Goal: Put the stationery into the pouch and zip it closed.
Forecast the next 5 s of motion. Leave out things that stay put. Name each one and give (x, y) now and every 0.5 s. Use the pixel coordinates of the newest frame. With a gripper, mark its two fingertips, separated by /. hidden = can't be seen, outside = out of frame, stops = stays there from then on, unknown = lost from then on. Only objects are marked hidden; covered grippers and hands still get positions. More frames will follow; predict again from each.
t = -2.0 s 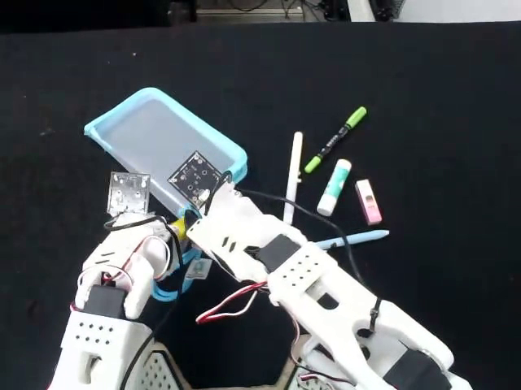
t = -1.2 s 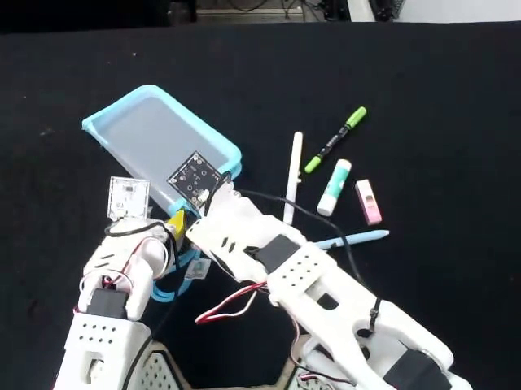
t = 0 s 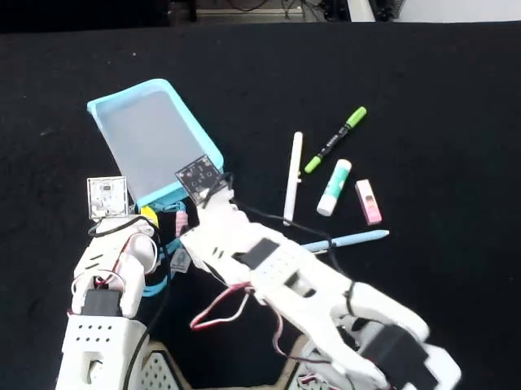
light blue mesh zipper pouch: (155, 143) (155, 143) (157, 144) (160, 147) (159, 146) (157, 145) (162, 145) (169, 147) (169, 152) (184, 151) (199, 154)
left gripper: (138, 205)/(144, 205) (138, 205)/(144, 205) (140, 206)/(146, 206) (143, 208)/(149, 208) (140, 206)/(145, 206) (134, 203)/(140, 203) (131, 199)/(136, 199) (126, 191)/(132, 191) (112, 167)/(118, 167) (129, 150)/(133, 153) (155, 147)/(160, 150)
right gripper: (182, 230)/(201, 214) (177, 228)/(197, 214) (177, 226)/(190, 220) (179, 227)/(187, 222) (195, 217)/(202, 212) (214, 204)/(221, 199) (241, 188)/(248, 183) (258, 178)/(265, 174) (267, 165)/(275, 161) (276, 158)/(285, 154) (277, 158)/(286, 154)

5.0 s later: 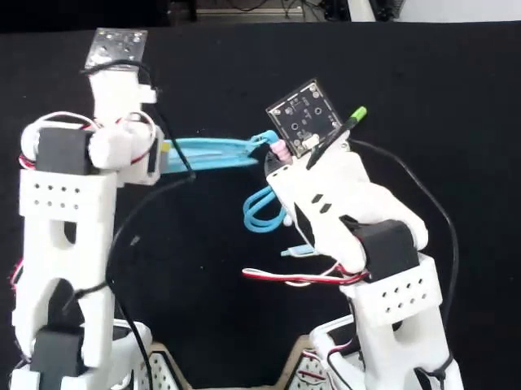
light blue mesh zipper pouch: (199, 154) (177, 147) (176, 154) (175, 161) (173, 167) (177, 170) stops
green and white glue stick: hidden hidden hidden hidden (334, 188) (334, 188) (334, 188) (335, 185) (348, 182) hidden hidden
left gripper: (155, 147)/(160, 150) (124, 146)/(129, 149) (123, 151)/(128, 154) (123, 156)/(128, 158) (123, 161)/(128, 163) (127, 165)/(132, 167) (131, 168)/(136, 170) stops
right gripper: (277, 158)/(286, 154) (274, 158)/(283, 154) (291, 164)/(306, 158) (308, 170)/(329, 162) (325, 175)/(353, 167) (326, 176)/(355, 172) (327, 177)/(358, 178) (328, 175)/(349, 176) (339, 171)/(357, 171) (408, 207)/(425, 214) (427, 232)/(443, 241)

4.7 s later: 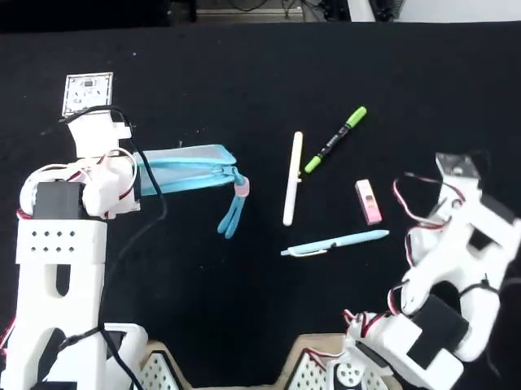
green and white glue stick: hidden hidden hidden hidden hidden hidden (346, 182) (271, 165) (195, 148) (193, 152) (190, 162)
right gripper: (427, 231)/(442, 240) (428, 233)/(443, 242) (429, 236)/(444, 245) (431, 239)/(445, 248) (399, 219)/(416, 223) (367, 198)/(387, 199) (335, 178)/(358, 175) (256, 160)/(279, 152) (177, 143)/(200, 129) (175, 149)/(197, 133) (173, 163)/(193, 143)

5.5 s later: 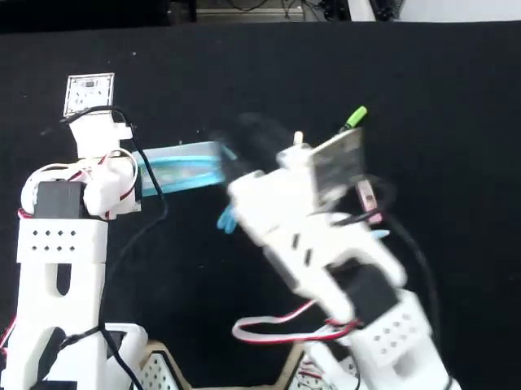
pink and white eraser: (368, 202) hidden hidden (368, 202) (371, 204) (341, 199) (290, 188) (239, 178) (217, 171) (195, 165) (184, 165)
right gripper: (213, 136)/(241, 117) (327, 167)/(357, 163) (351, 184)/(382, 184) (358, 191)/(388, 196) (363, 192)/(382, 195) (332, 188)/(348, 187) (278, 182)/(296, 174) (223, 175)/(243, 161) (202, 169)/(219, 154) (180, 163)/(196, 148) (171, 163)/(184, 148)

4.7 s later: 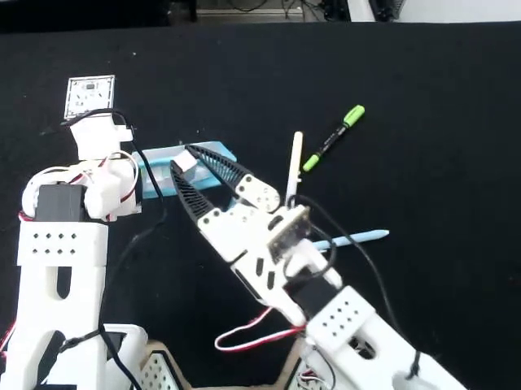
pink and white eraser: (186, 163) (178, 167) (155, 175) stops
light blue pen: (335, 243) (335, 243) (335, 243) (335, 243) (335, 243) (335, 246) (334, 249) (342, 247) (352, 219) (297, 201) (241, 182)
right gripper: (172, 160)/(186, 145) (181, 164)/(194, 149) (237, 161)/(250, 146) (307, 182)/(324, 178) (320, 220)/(340, 214) (313, 234)/(326, 225) (305, 247)/(311, 236) (321, 229)/(331, 223) (334, 193)/(344, 187) (280, 188)/(295, 176) (226, 182)/(245, 165)

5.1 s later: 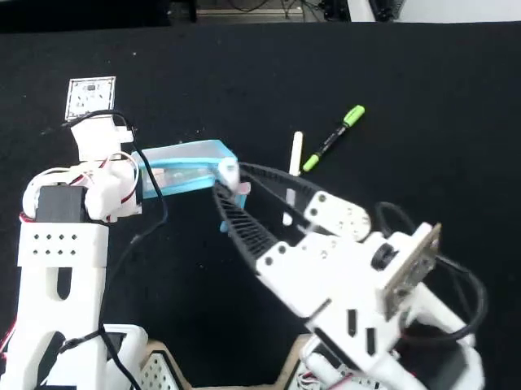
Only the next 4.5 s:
light blue pen: (230, 178) (195, 173) (205, 159) (209, 149) (190, 141) (198, 167) (188, 199) (184, 196) (176, 184) (174, 178)
right gripper: (215, 181)/(235, 163) (178, 173)/(197, 158) (193, 157)/(209, 145) (193, 144)/(212, 131) (174, 130)/(191, 119) (186, 166)/(201, 154) (181, 212)/(195, 194) (180, 211)/(195, 191) (197, 185)/(211, 173) (238, 160)/(257, 150)

